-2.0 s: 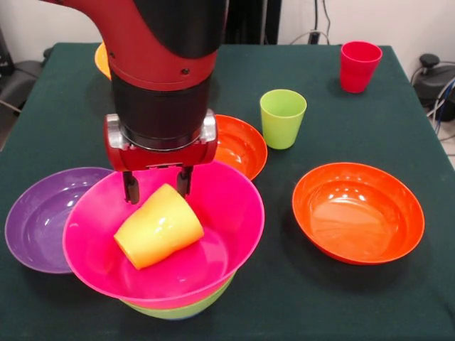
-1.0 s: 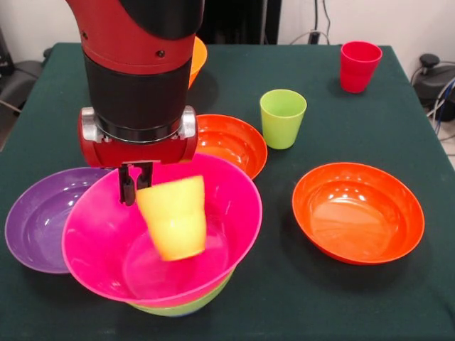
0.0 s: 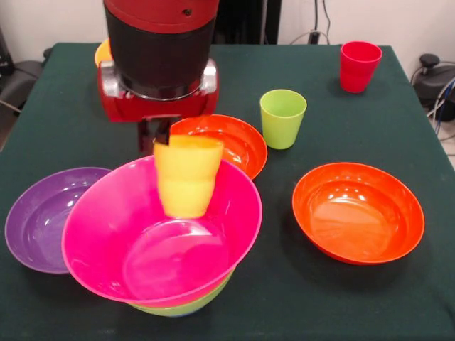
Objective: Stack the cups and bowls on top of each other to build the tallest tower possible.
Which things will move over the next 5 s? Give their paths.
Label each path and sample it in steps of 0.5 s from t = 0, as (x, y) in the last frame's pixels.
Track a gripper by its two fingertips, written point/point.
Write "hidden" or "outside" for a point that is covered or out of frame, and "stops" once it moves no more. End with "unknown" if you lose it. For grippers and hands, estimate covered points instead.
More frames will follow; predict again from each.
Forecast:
yellow cup: (188, 176) (208, 117) (202, 104) (208, 91) (216, 71) (213, 104) (165, 125) (155, 122) (153, 124) (159, 146) (173, 188)
gripper: (156, 155)/(156, 155) (180, 99)/(180, 99) (173, 82)/(173, 82) (178, 70)/(178, 70) (186, 47)/(186, 47) (182, 77)/(182, 77) (138, 98)/(138, 98) (127, 94)/(127, 94) (132, 81)/(132, 81) (128, 112)/(128, 112) (147, 153)/(147, 153)

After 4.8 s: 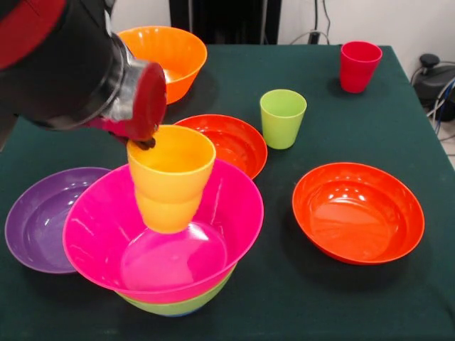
yellow cup: (170, 178) (175, 203) (161, 216) (148, 225) (143, 230) (149, 234) (155, 236) (156, 236) (162, 240) (162, 243) (154, 244)
gripper: (141, 141)/(141, 141) (148, 169)/(148, 169) (133, 183)/(133, 183) (123, 192)/(123, 192) (118, 195)/(118, 195) (124, 200)/(124, 200) (131, 204)/(131, 204) (131, 203)/(131, 203) (138, 208)/(138, 208) (146, 214)/(146, 214) (162, 219)/(134, 210)

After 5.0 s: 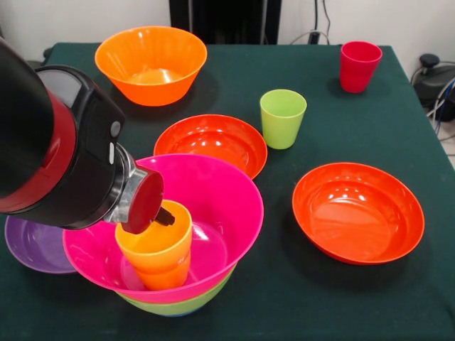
gripper: (163, 219)/(131, 209) (163, 219)/(131, 209) (150, 208)/(117, 197) (127, 172)/(90, 161) (143, 104)/(102, 89) (229, 54)/(183, 36) (261, 11)/outside (246, 19)/(201, 5) (269, 68)/(227, 56) (282, 88)/(242, 76) (291, 79)/(251, 68)

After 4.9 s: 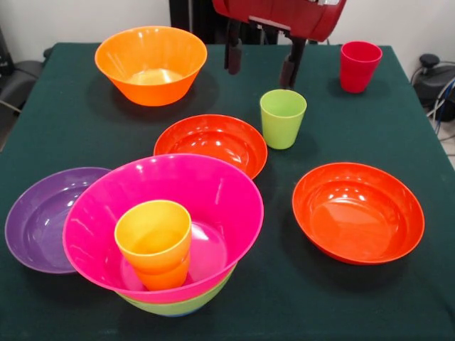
gripper: (283, 85)/(243, 73) (298, 74)/(258, 64) (328, 64)/(288, 54) (335, 78)/(296, 67) (315, 100)/(277, 88) (315, 115)/(278, 104) (312, 123)/(276, 111) (303, 127)/(269, 115) (296, 114)/(264, 101) (303, 88)/(272, 77) (317, 82)/(286, 71)

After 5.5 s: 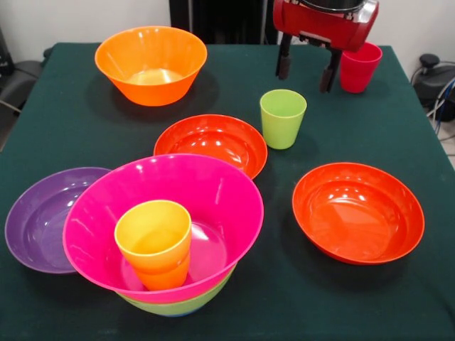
gripper: (322, 92)/(291, 82) (324, 101)/(293, 91) (317, 105)/(286, 94) (318, 108)/(287, 98) (308, 114)/(280, 103) (302, 111)/(275, 100) (304, 114)/(278, 104) (313, 113)/(286, 103) (320, 114)/(294, 105) (319, 118)/(293, 109) (317, 121)/(291, 111)

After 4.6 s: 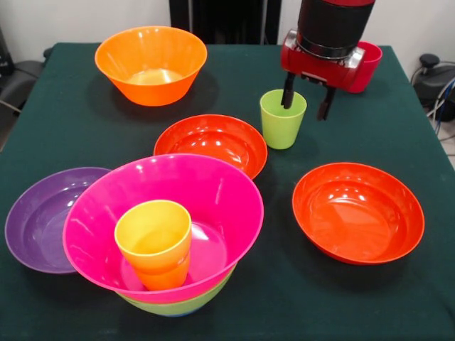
gripper: (319, 118)/(293, 109) (317, 121)/(291, 111) (315, 123)/(290, 113) (321, 130)/(296, 121) (321, 134)/(296, 126) (318, 132)/(294, 123) (318, 117)/(295, 109) (337, 95)/(313, 86) (356, 63)/(330, 54) (355, 63)/(328, 54) (334, 73)/(308, 63)

